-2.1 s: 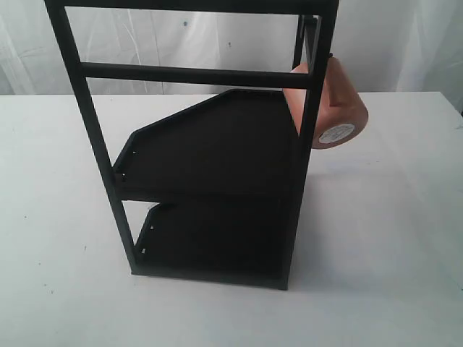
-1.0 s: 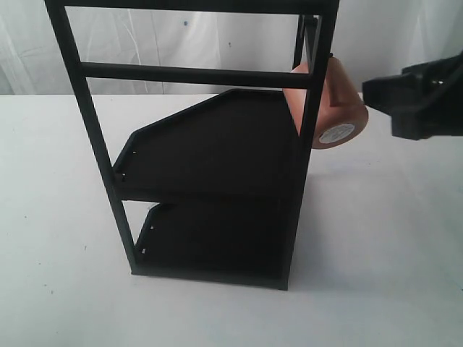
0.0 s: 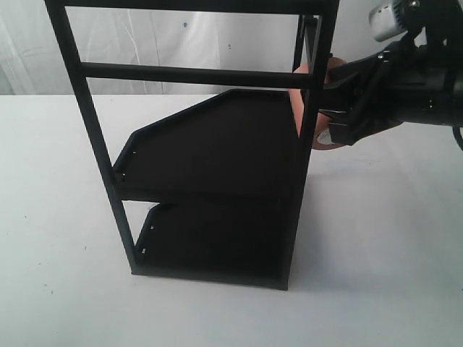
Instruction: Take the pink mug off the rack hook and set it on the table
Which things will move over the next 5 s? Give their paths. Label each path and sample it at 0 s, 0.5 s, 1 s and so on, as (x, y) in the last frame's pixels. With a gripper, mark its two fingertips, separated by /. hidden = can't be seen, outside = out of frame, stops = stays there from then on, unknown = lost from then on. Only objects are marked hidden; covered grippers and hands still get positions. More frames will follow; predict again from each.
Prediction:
pink mug: (328, 104) (331, 103) (330, 94) (333, 84) (353, 96) (384, 117) (414, 98) (445, 95) (457, 134) (453, 143) (450, 146)
robot's right gripper: (298, 100)/(324, 79) (291, 91)/(312, 76) (301, 88)/(307, 84) (305, 78)/(312, 74) (327, 88)/(333, 83) (343, 139)/(350, 134) (373, 88)/(382, 83) (426, 103)/(437, 97) (420, 141)/(430, 135) (454, 142)/outside (425, 142)/(435, 138)

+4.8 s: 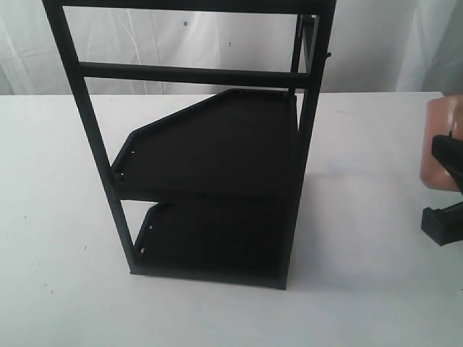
pink mug: (459, 144) (436, 150) (412, 162) (392, 174) (380, 187) (357, 172) (362, 187) (364, 189) stops
robot's right gripper: (434, 144)/(444, 140) (411, 144)/(421, 139) (375, 163)/(383, 159) (362, 171)/(370, 167) (348, 190)/(355, 186) (326, 175)/(333, 171) (315, 197)/(319, 194) (307, 211)/(330, 197) (315, 221)/(338, 206) (329, 230)/(355, 214) (372, 186)/(384, 182)

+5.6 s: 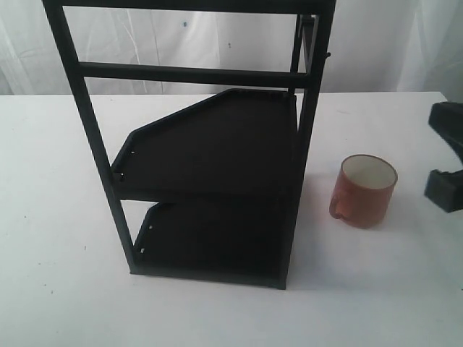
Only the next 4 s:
robot's right gripper: (431, 113)/(431, 113) outside outside outside outside (462, 275)/(462, 275) outside outside outside

